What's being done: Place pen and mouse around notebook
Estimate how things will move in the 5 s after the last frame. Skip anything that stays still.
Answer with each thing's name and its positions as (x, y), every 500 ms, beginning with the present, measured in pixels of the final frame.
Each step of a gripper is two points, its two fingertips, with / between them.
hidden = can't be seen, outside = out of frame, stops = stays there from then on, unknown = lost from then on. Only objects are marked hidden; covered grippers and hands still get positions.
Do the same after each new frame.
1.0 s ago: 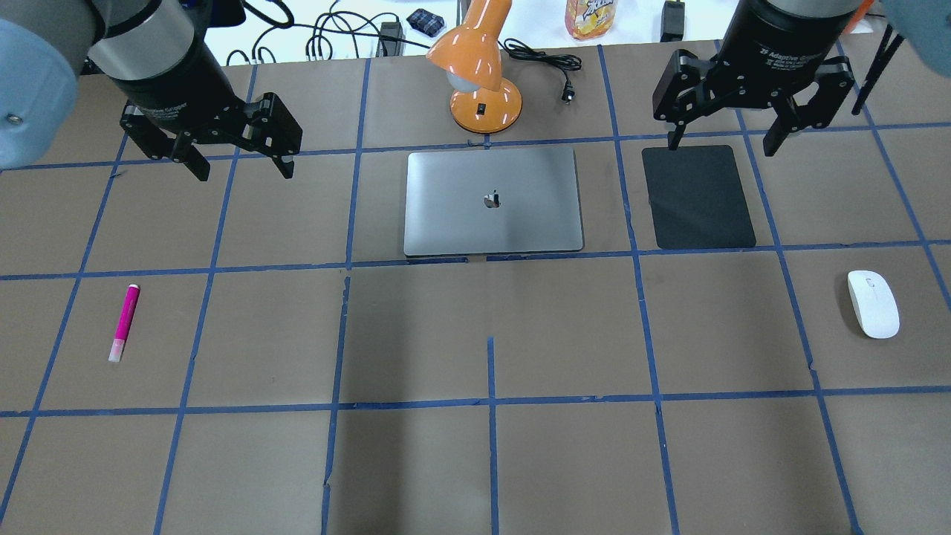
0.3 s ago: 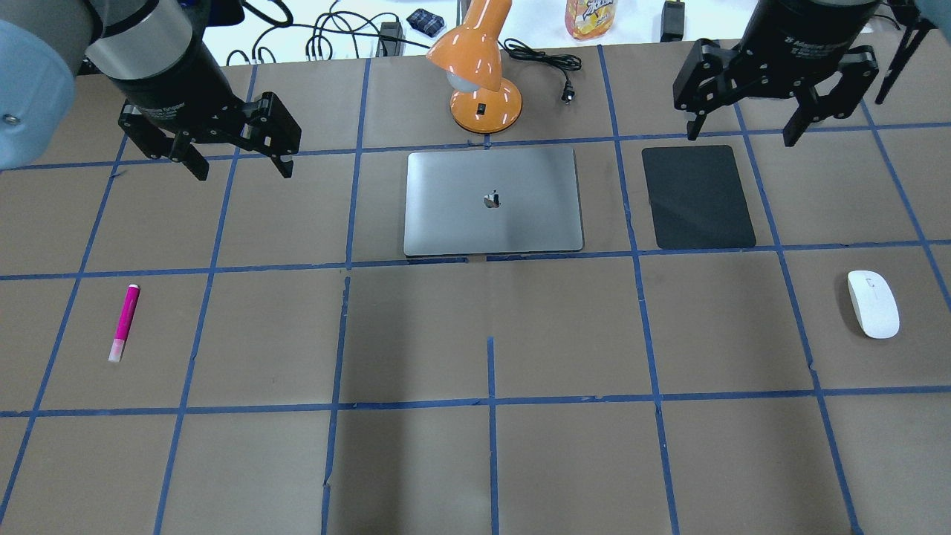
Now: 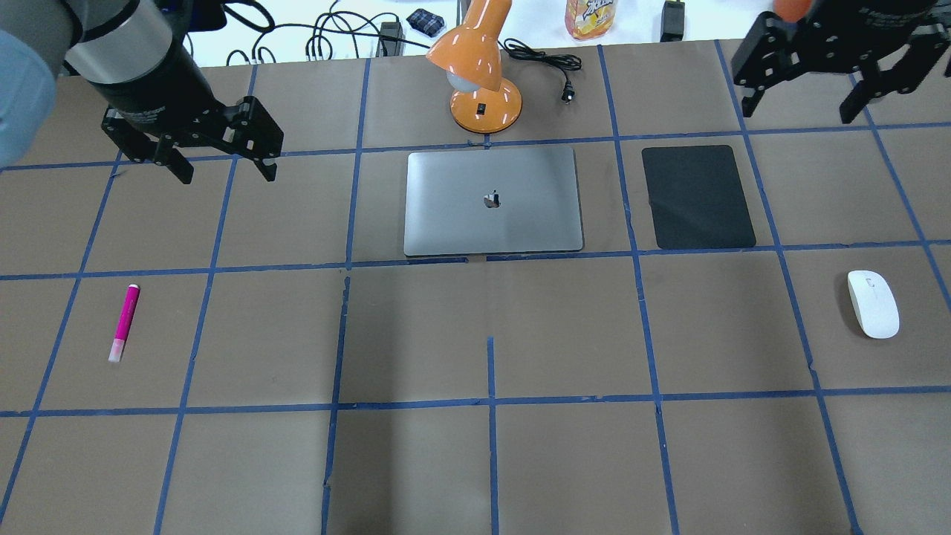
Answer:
pink marker pen: (125, 322) (125, 322) (125, 322) (125, 322) (125, 322) (125, 322) (125, 322) (115, 318) (127, 307) (195, 303) (312, 305)
white computer mouse: (874, 303) (874, 303) (874, 303) (874, 303) (874, 303) (874, 303) (874, 303) (890, 285) (826, 199) (718, 180) (703, 188)
robot's left gripper: (194, 178)/(270, 175) (110, 225)/(176, 214) (69, 303)/(129, 289) (60, 329)/(116, 321) (86, 325)/(136, 315) (95, 328)/(140, 318) (107, 328)/(137, 322) (115, 323)/(125, 321) (130, 310)/(140, 306) (201, 307)/(210, 300) (320, 309)/(326, 300)
robot's right gripper: (747, 112)/(838, 117) (870, 125)/outside (934, 207)/outside (899, 275)/outside (859, 283)/(912, 282) (845, 291)/(894, 289) (846, 300)/(885, 299) (862, 287)/(898, 285) (784, 181)/(819, 176) (693, 178)/(726, 177) (681, 185)/(713, 185)

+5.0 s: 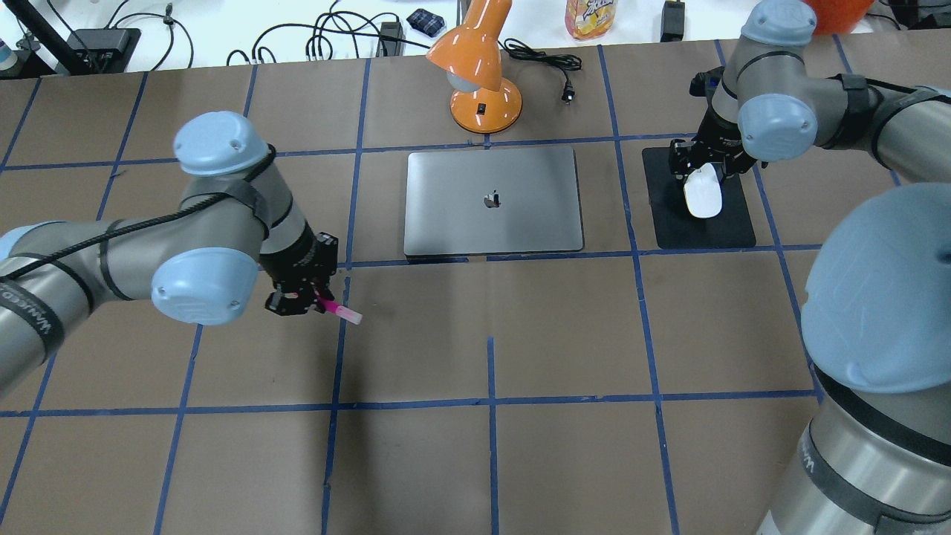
pink marker pen: (322, 305) (438, 309) (470, 310) (487, 308) (492, 316) stops
robot's left gripper: (331, 309)/(337, 300) (440, 314)/(442, 304) (477, 316)/(478, 306) (489, 313)/(489, 304) (494, 321)/(494, 310) (494, 326)/(495, 285) (435, 295)/(458, 246) (310, 253)/(360, 211) (187, 216)/(264, 199) (193, 172)/(269, 167) (201, 157)/(275, 153)
robot's right gripper: (681, 185)/(714, 185) (681, 169)/(732, 168) (702, 141)/(764, 139) (723, 137)/(799, 136) (728, 144)/(811, 142) (697, 128)/(780, 123) (676, 149)/(756, 148) (677, 149)/(758, 148) (678, 148)/(759, 148) (674, 148)/(755, 148) (674, 139)/(755, 140)

